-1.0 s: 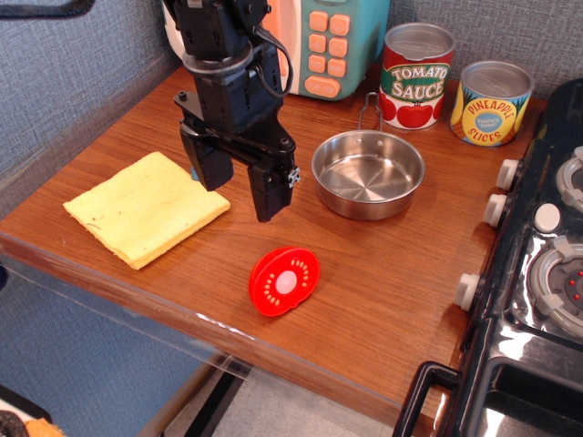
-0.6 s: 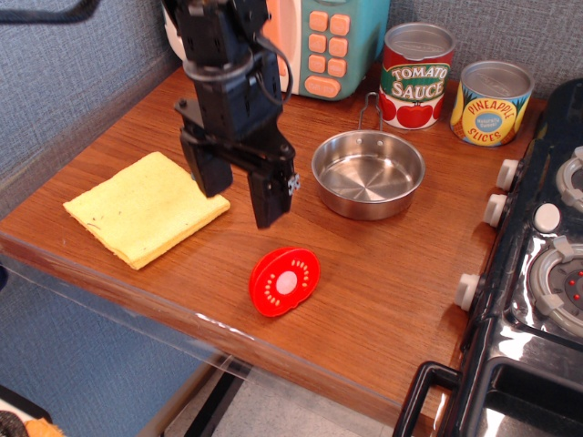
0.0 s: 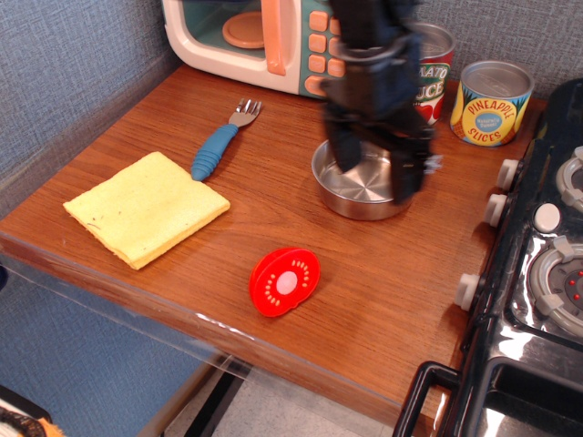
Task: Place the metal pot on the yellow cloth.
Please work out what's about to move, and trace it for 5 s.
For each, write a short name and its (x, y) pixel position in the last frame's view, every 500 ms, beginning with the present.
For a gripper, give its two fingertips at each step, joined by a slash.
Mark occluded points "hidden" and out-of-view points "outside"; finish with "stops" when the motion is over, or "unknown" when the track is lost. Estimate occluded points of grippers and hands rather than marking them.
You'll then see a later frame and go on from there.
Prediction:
small metal pot: (368, 173) (368, 173) (368, 173) (368, 175) (361, 178) (328, 165) (265, 136) (174, 153) (120, 168) (122, 194) (121, 196)
black robot gripper: (347, 168)/(404, 198) (380, 176)/(432, 211) (383, 193)/(433, 227) (386, 200)/(409, 221) (387, 203)/(402, 218) (356, 177)/(372, 191) (296, 135)/(312, 148) (205, 151)/(221, 163) (151, 166)/(167, 174) (154, 193)/(172, 203) (153, 198)/(182, 206)

